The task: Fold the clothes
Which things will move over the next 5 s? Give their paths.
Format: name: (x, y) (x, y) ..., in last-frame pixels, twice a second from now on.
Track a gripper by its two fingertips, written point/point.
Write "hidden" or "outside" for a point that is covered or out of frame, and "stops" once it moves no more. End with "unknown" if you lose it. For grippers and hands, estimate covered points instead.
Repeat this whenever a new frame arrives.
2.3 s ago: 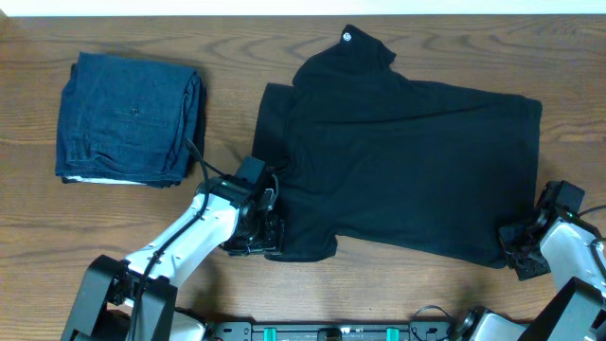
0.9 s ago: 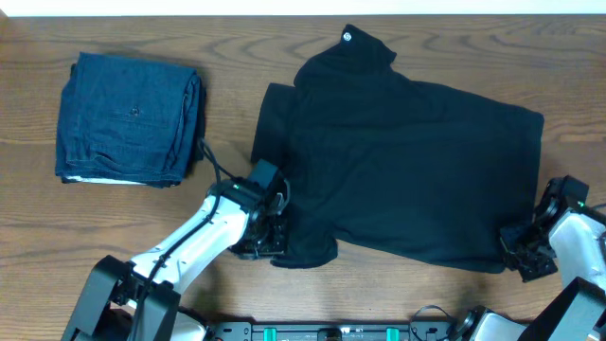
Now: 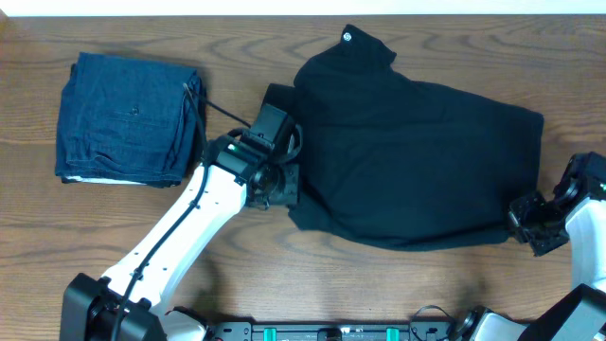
black t-shirt: (399, 152) (405, 141) (406, 138) (407, 136) (407, 134) stops
robot's left gripper: (286, 190)/(287, 190) (296, 152)/(297, 152) (303, 136)/(304, 136) (297, 122)/(298, 122) (298, 122)/(299, 122) (293, 113)/(294, 113) (296, 114)/(297, 114) (285, 110)/(309, 108) (264, 137)/(291, 136) (264, 153)/(286, 152) (267, 160)/(286, 159)
robot's right gripper: (512, 228)/(512, 228) (520, 212)/(520, 212) (519, 203)/(519, 203) (524, 199)/(524, 199) (533, 189)/(533, 189) (529, 186)/(529, 186) (530, 180)/(532, 183) (517, 135)/(536, 170) (512, 129)/(537, 161) (489, 159)/(503, 171) (488, 181)/(492, 184)

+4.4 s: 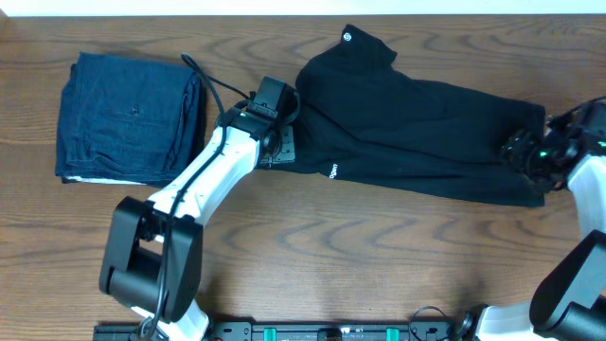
black t-shirt: (403, 132) (403, 132) (400, 134) (382, 139) stops
robot's left gripper: (263, 150)/(286, 149) (266, 159)/(287, 158) (267, 171)/(279, 171) (254, 185)/(264, 184) (252, 188)/(262, 187) (244, 171)/(265, 169) (205, 140)/(253, 130) stops
robot's right gripper: (494, 151)/(516, 170) (489, 178)/(493, 181) (488, 181)/(494, 184) (496, 193)/(501, 198) (509, 213)/(509, 213) (505, 164)/(515, 171) (374, 157)/(385, 153) (358, 186)/(358, 186) (353, 176)/(354, 175) (354, 158)/(356, 156) (353, 151)/(358, 148)

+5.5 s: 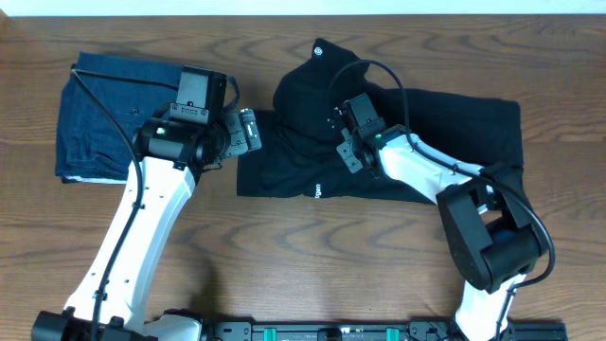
robot's left gripper: (203, 140)/(250, 129) (203, 140)/(250, 129) (203, 140)/(250, 129) (203, 140)/(250, 129) (203, 140)/(250, 129) (203, 140)/(250, 129) (203, 140)/(250, 129) (203, 140)/(250, 129) (203, 140)/(250, 129) (216, 136)/(239, 130) (239, 183)/(240, 183)
robot's right gripper: (354, 148)/(360, 144) (392, 153)/(392, 152) (421, 171)/(421, 171) (430, 164)/(433, 164) (435, 152)/(443, 152) (443, 146)/(454, 146) (499, 162)/(499, 162) (511, 198)/(511, 198) (518, 192)/(524, 197) (488, 143)/(498, 149) (466, 141)/(482, 148)

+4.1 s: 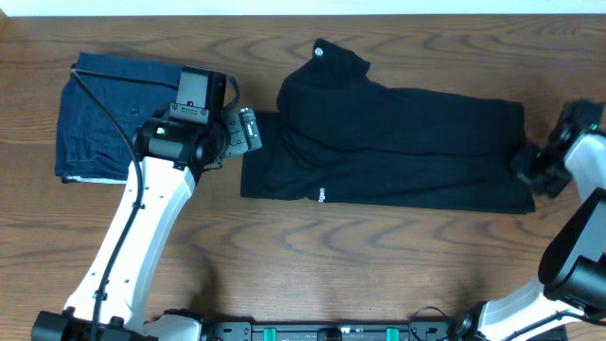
robot's left gripper: (203, 140)/(250, 128) (227, 143)/(229, 142) (244, 183)/(245, 183) (253, 188)/(254, 188) (244, 205)/(245, 204) (241, 189)/(242, 189) (247, 181)/(248, 181) (255, 188)/(256, 188) (249, 199)/(250, 199) (243, 192)/(247, 192) (245, 58)/(269, 55)
robot's right gripper: (517, 177)/(525, 183) (481, 142)/(491, 148) (466, 141)/(482, 148) (466, 141)/(484, 149) (464, 147)/(482, 155) (464, 146)/(482, 155) (463, 146)/(482, 155) (463, 146)/(482, 155) (463, 146)/(482, 155) (466, 143)/(485, 152) (496, 93)/(517, 101)

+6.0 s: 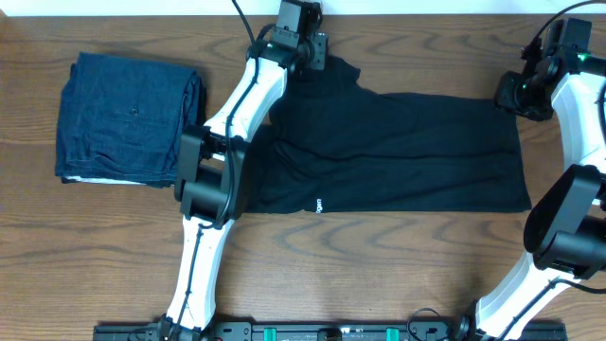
black t-shirt: (377, 150) (377, 150) (377, 150) (377, 150) (377, 150) (377, 150) (377, 150) (377, 151) (378, 160) (376, 170) (375, 174)
robot's left gripper: (306, 43)/(323, 45) (298, 54)/(316, 56) (299, 58)/(315, 60) (306, 60)/(309, 60) (306, 60)/(308, 60) (307, 60)/(308, 60) (306, 61)/(307, 62) (298, 61)/(299, 61) (276, 100)/(277, 100) (271, 134)/(272, 135) (279, 172)/(280, 172)
robot's right gripper: (495, 100)/(517, 107) (494, 102)/(517, 109) (494, 102)/(518, 109) (501, 101)/(527, 107) (500, 100)/(522, 103) (492, 105)/(512, 108) (505, 104)/(505, 104) (499, 109)/(499, 109) (504, 118)/(504, 118) (512, 156)/(512, 156) (522, 167)/(522, 167)

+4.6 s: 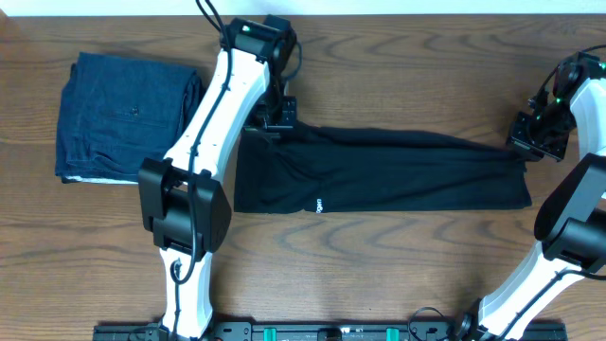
robot's left gripper: (273, 140)/(274, 140) (275, 178)/(276, 178) (269, 194)/(270, 194) (258, 186)/(270, 187) (307, 154)/(308, 154) (301, 172)/(302, 172) (293, 169)/(294, 169) (289, 175)/(290, 175) (288, 175)/(289, 175) (288, 176)/(289, 176) (283, 161)/(286, 161)
robot's right gripper: (513, 158)/(513, 158) (524, 167)/(524, 167) (515, 184)/(515, 184) (500, 162)/(513, 169) (464, 162)/(464, 162) (463, 193)/(463, 193) (487, 206)/(487, 206) (482, 187)/(482, 187) (484, 184)/(484, 184) (506, 201)/(506, 201) (504, 184)/(510, 188)

